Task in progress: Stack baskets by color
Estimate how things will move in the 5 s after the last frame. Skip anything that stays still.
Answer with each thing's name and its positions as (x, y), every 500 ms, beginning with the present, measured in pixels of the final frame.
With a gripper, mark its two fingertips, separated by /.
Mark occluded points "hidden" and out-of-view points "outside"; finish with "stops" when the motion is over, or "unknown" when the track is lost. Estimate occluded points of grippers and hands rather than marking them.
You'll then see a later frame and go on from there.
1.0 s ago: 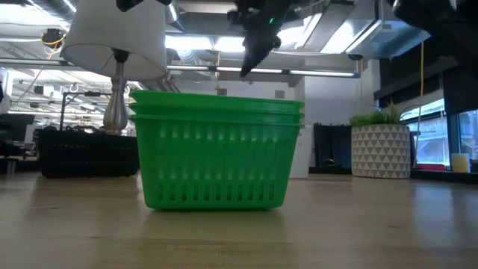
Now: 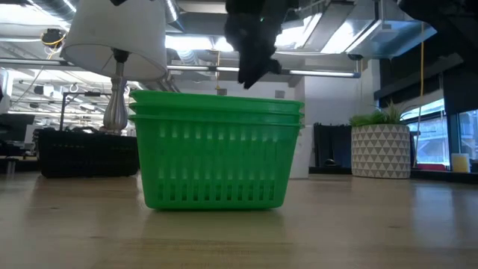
white plastic basket: (270, 149) (266, 144) (262, 139) (256, 105) (258, 104) (265, 111) (271, 117) (274, 124) (277, 137) stops
right gripper: (240, 83)/(246, 89) (244, 99)/(249, 103) (248, 114)/(251, 116) (249, 89)/(252, 90) (254, 90)/(258, 91) (263, 97)/(267, 98) (271, 101)/(275, 102) (271, 102)/(277, 105) (272, 103)/(281, 111) (264, 60)/(269, 58) outside

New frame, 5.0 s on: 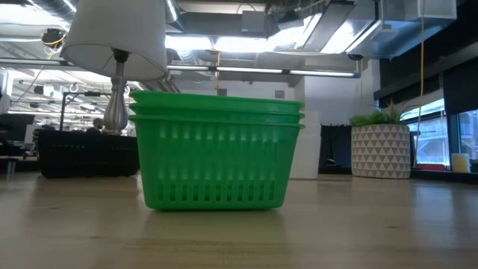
left gripper: outside outside outside outside outside outside (114, 37)/(111, 34) (128, 55)/(124, 53) stops
right gripper: outside outside outside outside outside outside (396, 25)/(399, 22) (390, 60)/(393, 56) stops

